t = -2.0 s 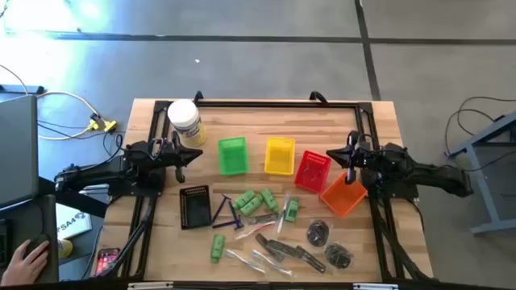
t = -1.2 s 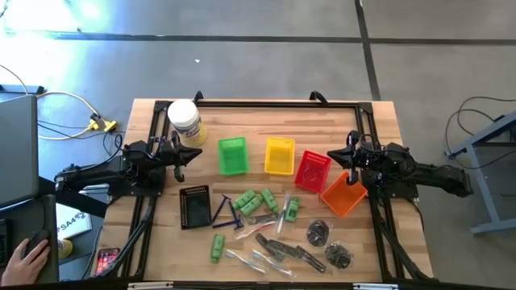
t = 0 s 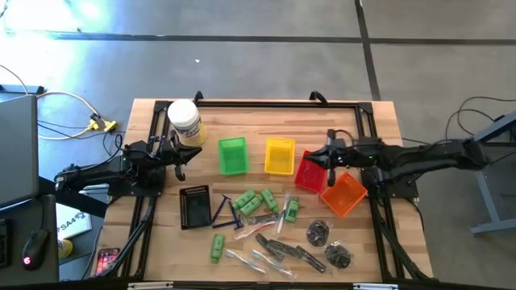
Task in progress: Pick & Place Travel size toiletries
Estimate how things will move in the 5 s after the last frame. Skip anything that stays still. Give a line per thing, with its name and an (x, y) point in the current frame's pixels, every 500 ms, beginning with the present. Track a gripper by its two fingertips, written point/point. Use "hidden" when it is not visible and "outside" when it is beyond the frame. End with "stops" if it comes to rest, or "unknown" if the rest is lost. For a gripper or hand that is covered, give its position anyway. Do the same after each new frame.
small green bottle: (269, 201) (269, 201) (269, 201) (269, 201) (269, 201) (270, 201) (270, 201) (271, 201) (276, 195) (284, 175) (284, 154)
robot's left gripper: (202, 149)/(202, 149) (203, 156)/(203, 156) (203, 163)/(203, 163) (250, 173)/(250, 175) (271, 188)/(264, 197) (275, 196)/(267, 204) (276, 195)/(267, 202) (273, 196)/(268, 201) (273, 194)/(270, 198) (293, 161)/(294, 164) (284, 153)/(287, 155)
robot's right gripper: (302, 157)/(302, 157) (308, 158)/(308, 158) (312, 161)/(312, 161) (312, 164)/(312, 164) stops

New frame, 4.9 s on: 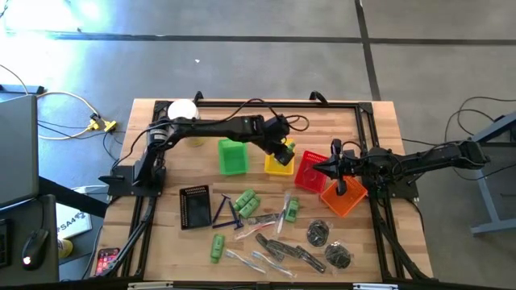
robot's left gripper: (285, 152)/(287, 154) (283, 156)/(286, 158) (281, 155)/(289, 161) (260, 142)/(261, 147) (208, 151)/(208, 151) (205, 168)/(205, 168) stops
robot's right gripper: (312, 166)/(312, 166) (313, 169)/(313, 169) (313, 169)/(313, 169) (312, 169)/(312, 169) (312, 169)/(312, 169) (308, 162)/(308, 162) (294, 163)/(294, 163) (266, 196)/(266, 195) (252, 231)/(249, 220) (253, 238)/(250, 225) (252, 238)/(249, 228)

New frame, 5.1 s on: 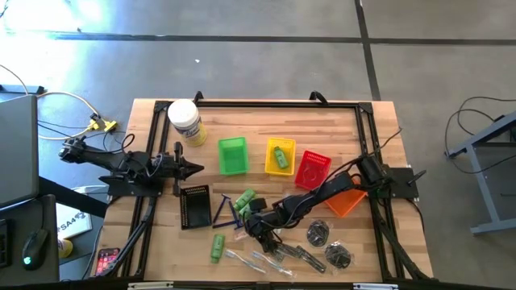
wrapped red toothbrush: (255, 230) (255, 225) (255, 219) (274, 197) (307, 166) (302, 157) (273, 147) (237, 142) (232, 150) (235, 153) (240, 154)
robot's right gripper: (252, 237)/(249, 228) (251, 237)/(249, 232) (248, 231)/(248, 231) (278, 186)/(278, 186) (314, 169)/(314, 169) (312, 160)/(312, 160) (272, 145)/(272, 145) (235, 144)/(235, 144) (229, 145)/(229, 145) (230, 150)/(230, 150) (236, 153)/(236, 153)

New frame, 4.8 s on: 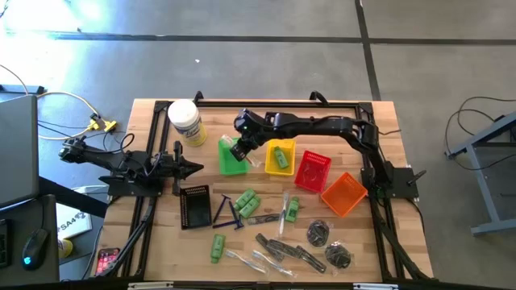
robot's right gripper: (236, 149)/(236, 149) (234, 156)/(234, 156) (232, 156)/(233, 155) (230, 154)/(234, 150) (225, 147)/(228, 142) (225, 158)/(225, 158) (229, 148)/(229, 148) stops

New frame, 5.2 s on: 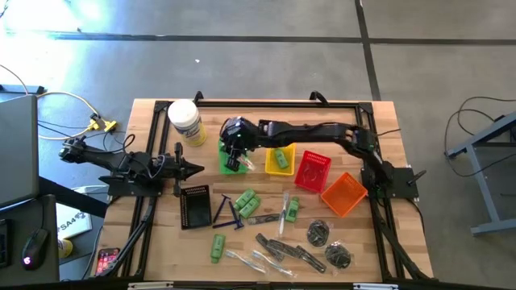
robot's left gripper: (204, 168)/(204, 168) (204, 169)/(204, 169) (204, 168)/(204, 168) (215, 156)/(215, 156) (238, 151)/(237, 157) (238, 146)/(234, 157) (240, 149)/(237, 157) (243, 155)/(242, 157) (246, 159)/(246, 160) (242, 154)/(241, 156) (242, 147)/(239, 154)
robot's right gripper: (219, 150)/(219, 150) (267, 159)/(267, 159) (314, 167)/(314, 167) (316, 168)/(316, 167) (316, 177)/(316, 177) stops

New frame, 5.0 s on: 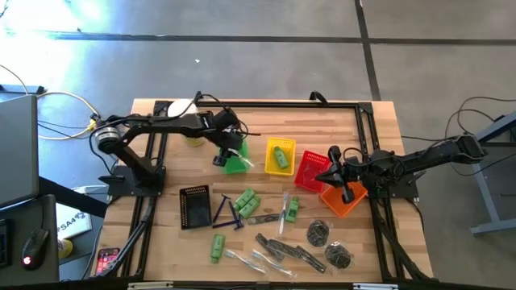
blue razor: (221, 208) (221, 208) (221, 208) (221, 208) (220, 209) (219, 209) (222, 201) (208, 198) (181, 209) (182, 207) hidden
robot's left gripper: (242, 147)/(239, 154) (228, 147)/(228, 156) (227, 196)/(228, 197) (222, 200)/(228, 208) (220, 201)/(225, 209) (224, 204)/(225, 206) (227, 195)/(227, 196) (216, 193)/(217, 194) (186, 201)/(187, 202) (187, 202)/(188, 203) (189, 201)/(192, 204)

